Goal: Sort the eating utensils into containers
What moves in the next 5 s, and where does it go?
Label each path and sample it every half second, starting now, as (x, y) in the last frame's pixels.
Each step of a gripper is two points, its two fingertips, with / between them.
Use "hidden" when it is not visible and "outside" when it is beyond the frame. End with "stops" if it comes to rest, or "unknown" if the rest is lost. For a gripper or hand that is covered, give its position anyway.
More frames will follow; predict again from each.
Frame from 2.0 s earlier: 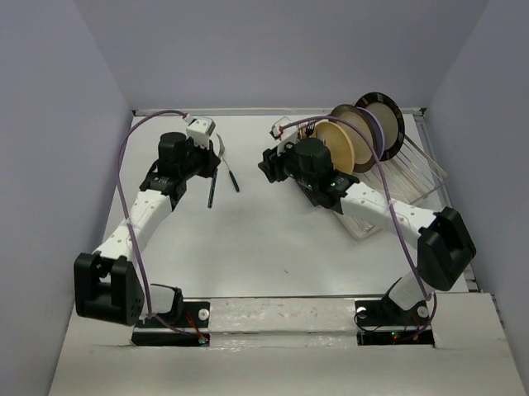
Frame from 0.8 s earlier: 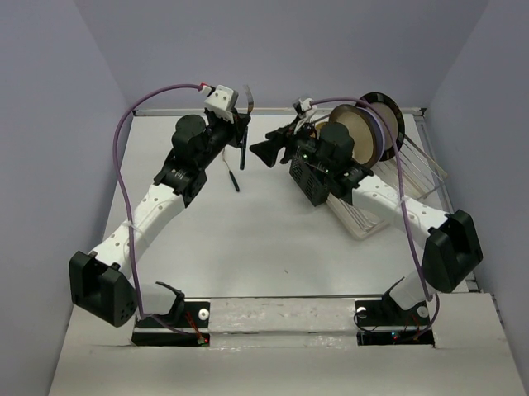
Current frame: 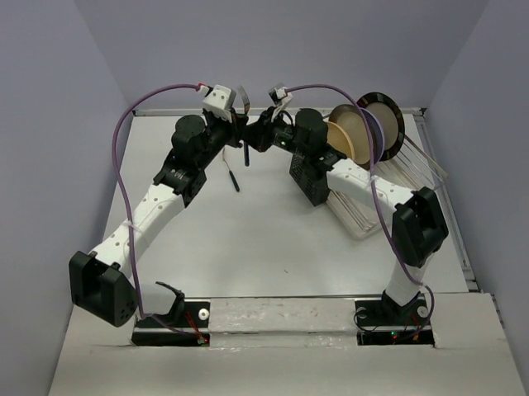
silver fork with dark handle: (246, 126) (273, 120) (303, 114) (302, 131) (300, 144) (301, 149) (302, 150) (302, 150) (302, 150) (302, 150) hidden
gold fork with dark handle: (230, 170) (230, 170) (230, 170) (230, 170) (230, 170) (230, 170) (230, 170) (230, 170) (229, 173) (228, 147) (240, 146)
robot's left gripper: (248, 117)/(248, 117) (221, 124)/(250, 135) (197, 153)/(225, 159) (195, 156)/(223, 161) (196, 157)/(223, 163) (198, 159)/(224, 164) (215, 161)/(233, 165) (221, 167)/(239, 171) (231, 170)/(231, 170) (227, 158)/(227, 158) (242, 143)/(242, 143)
robot's right gripper: (237, 131)/(237, 130) (265, 127)/(268, 126) (298, 112)/(301, 111) (299, 127)/(302, 126) (298, 133)/(300, 132) (290, 142)/(302, 137) (295, 136)/(308, 130) (297, 139)/(310, 133) (300, 138)/(313, 132) (286, 151)/(299, 140) (264, 161)/(272, 139)

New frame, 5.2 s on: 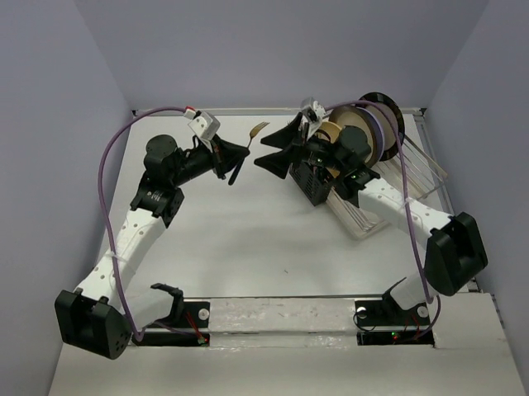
gold fork with dark handle: (246, 153) (248, 152) (250, 152) (275, 123) (294, 126) (296, 137) (297, 143) (299, 148) stops
robot's left gripper: (249, 150)/(249, 150) (252, 150)/(252, 150) (253, 150)/(253, 150) (222, 143)/(248, 156) (197, 170)/(223, 178) (194, 171)/(220, 179) (194, 170)/(220, 178) (194, 170)/(220, 178) (193, 173)/(219, 181) (180, 181)/(206, 189) (182, 193)/(208, 202)
robot's right gripper: (254, 159)/(260, 140) (248, 146)/(249, 142) (247, 143)/(247, 143) (273, 113)/(273, 113) (290, 118)/(290, 118) (292, 129)/(292, 129) (293, 136)/(293, 136) (290, 144)/(301, 140) (291, 144)/(312, 134) (343, 179)/(372, 180) (353, 198)/(380, 205)

